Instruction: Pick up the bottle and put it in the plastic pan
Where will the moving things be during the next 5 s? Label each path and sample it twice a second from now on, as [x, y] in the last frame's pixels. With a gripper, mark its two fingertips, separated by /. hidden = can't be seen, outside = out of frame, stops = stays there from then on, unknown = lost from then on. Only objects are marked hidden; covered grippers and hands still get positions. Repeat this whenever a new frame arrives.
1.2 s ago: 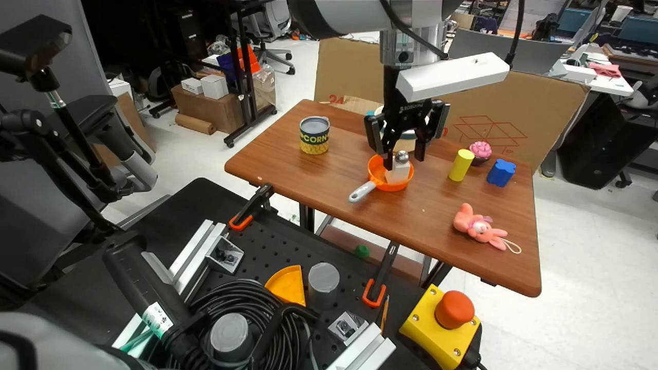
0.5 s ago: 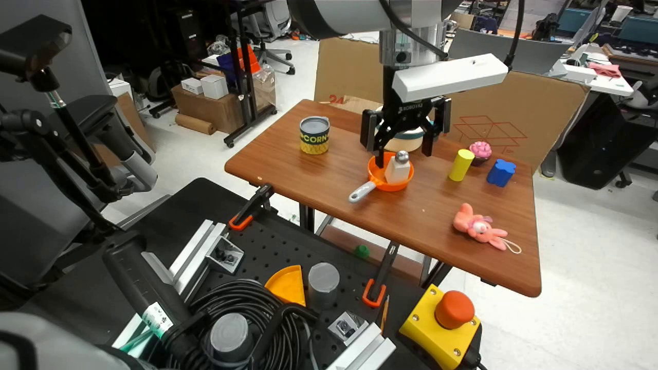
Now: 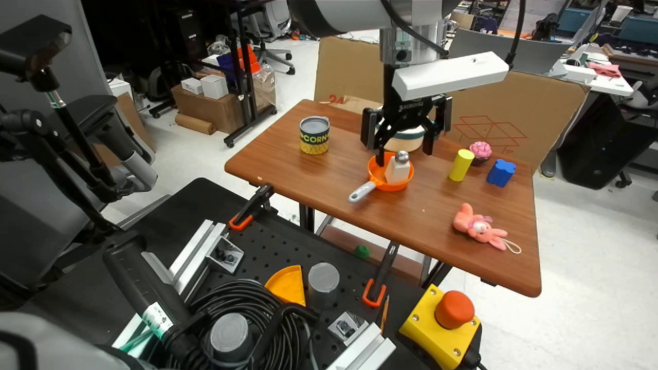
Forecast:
gripper: [426, 153]/[383, 164] [427, 150]/[384, 161] [433, 134]/[386, 147] [431, 126]/[381, 137] [427, 129]/[374, 129] [420, 140]/[370, 132] [417, 144]/[368, 132] [418, 138]/[368, 126] [414, 134]/[361, 126] [406, 142]/[352, 137] [409, 143]/[353, 134]

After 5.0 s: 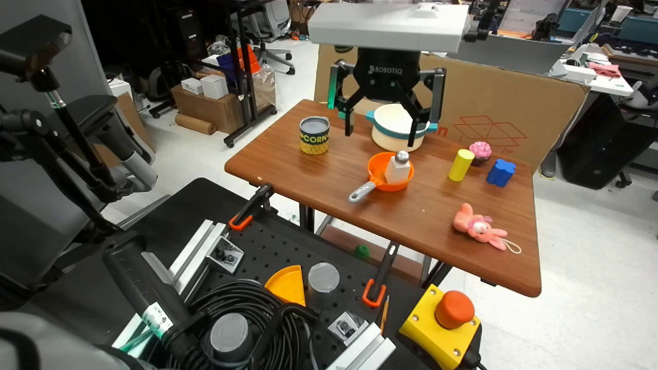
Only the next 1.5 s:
gripper: [409, 143]/[353, 134] [418, 130]/[360, 122] stops

